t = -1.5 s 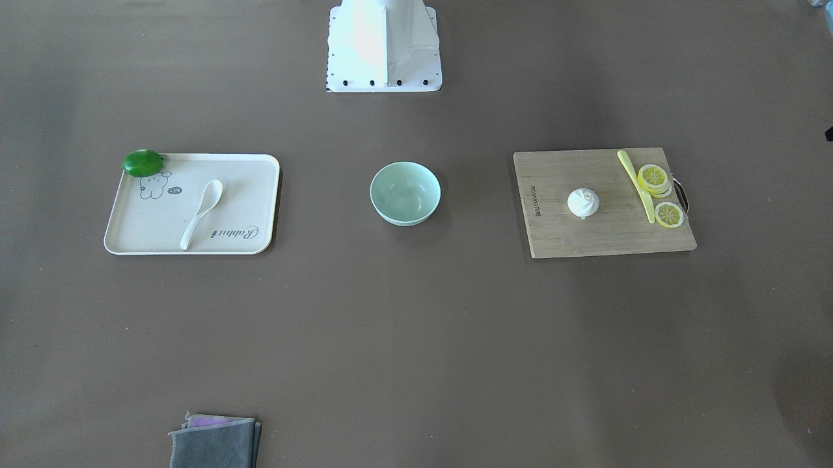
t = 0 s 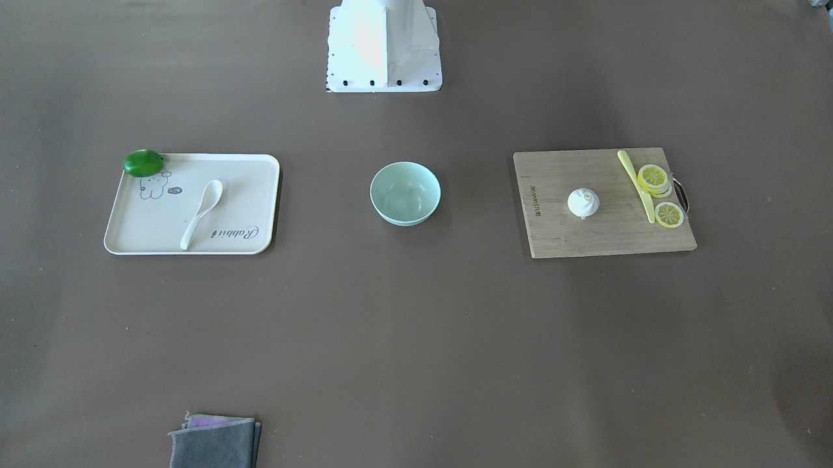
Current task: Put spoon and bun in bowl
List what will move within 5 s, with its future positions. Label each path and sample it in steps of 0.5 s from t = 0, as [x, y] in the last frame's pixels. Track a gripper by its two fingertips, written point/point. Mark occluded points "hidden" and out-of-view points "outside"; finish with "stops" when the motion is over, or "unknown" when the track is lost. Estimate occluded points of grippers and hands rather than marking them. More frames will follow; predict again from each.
white spoon: [203, 212] [203, 212] [203, 212] [203, 212] [203, 212] [203, 212] [224, 211] [262, 209] [320, 200] [385, 189] [392, 199]
robot's left gripper: outside outside outside/[830, 185] [805, 214]/[753, 190] [761, 214]/[714, 189] [757, 215]/[710, 189] [752, 214]/[706, 188] [750, 214]/[704, 188] [746, 214]/[701, 188] [745, 214]/[700, 187] [737, 212]/[693, 186]
robot's right gripper: outside outside [22, 204]/outside [124, 221]/[70, 226] [190, 223]/[142, 222] [213, 226]/[174, 221] [204, 230]/[192, 228] [241, 230]/[233, 230] [329, 210]/[320, 209] [399, 203]/[391, 202] [405, 210]/[396, 208]

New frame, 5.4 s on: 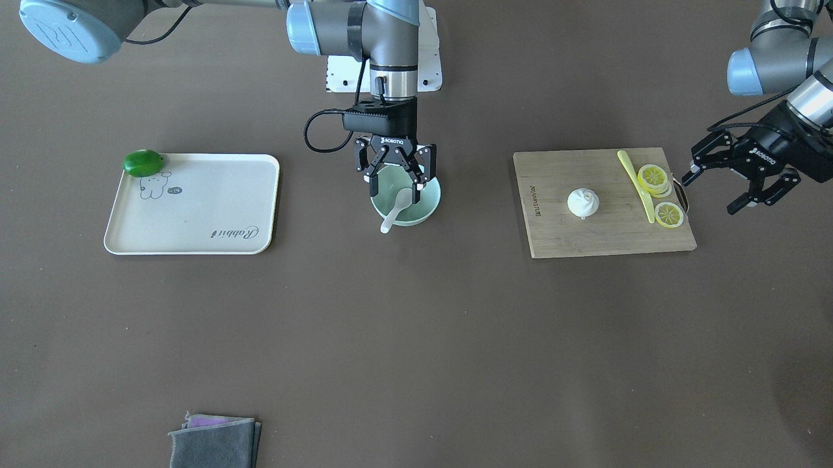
white steamed bun: [583, 203] [583, 203] [583, 203] [583, 203] [556, 199] [497, 190] [438, 182] [407, 189] [394, 196] stops
robot's left gripper: [727, 210]/[684, 184] [681, 211]/[638, 185] [620, 214]/[579, 192] [604, 213]/[566, 192] [595, 214]/[567, 199] [550, 213]/[540, 207] [453, 195]/[447, 191] [398, 173]/[392, 169] [414, 178]/[379, 154] [474, 211]/[433, 188] [640, 226]/[595, 201]
robot's right gripper: [416, 205]/[378, 199] [372, 199]/[322, 196] [279, 199]/[221, 204] [245, 200]/[186, 208] [244, 200]/[185, 209] [244, 200]/[185, 208] [243, 202]/[184, 210] [243, 202]/[184, 210] [241, 202]/[182, 210] [200, 207]/[138, 216] [32, 189]/outside

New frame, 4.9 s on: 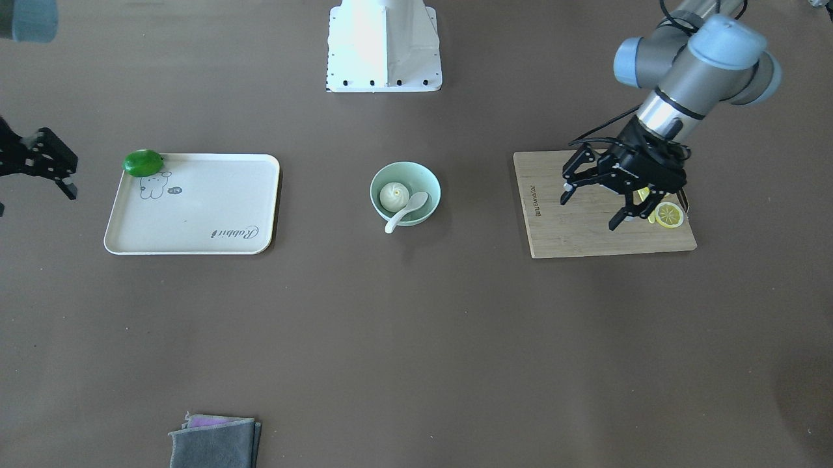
robot's left gripper: [603, 226]/[559, 202] [785, 212]/[734, 186] outside outside outside stops
robot's right gripper: [76, 198]/[8, 214] outside outside outside outside outside outside outside outside outside outside

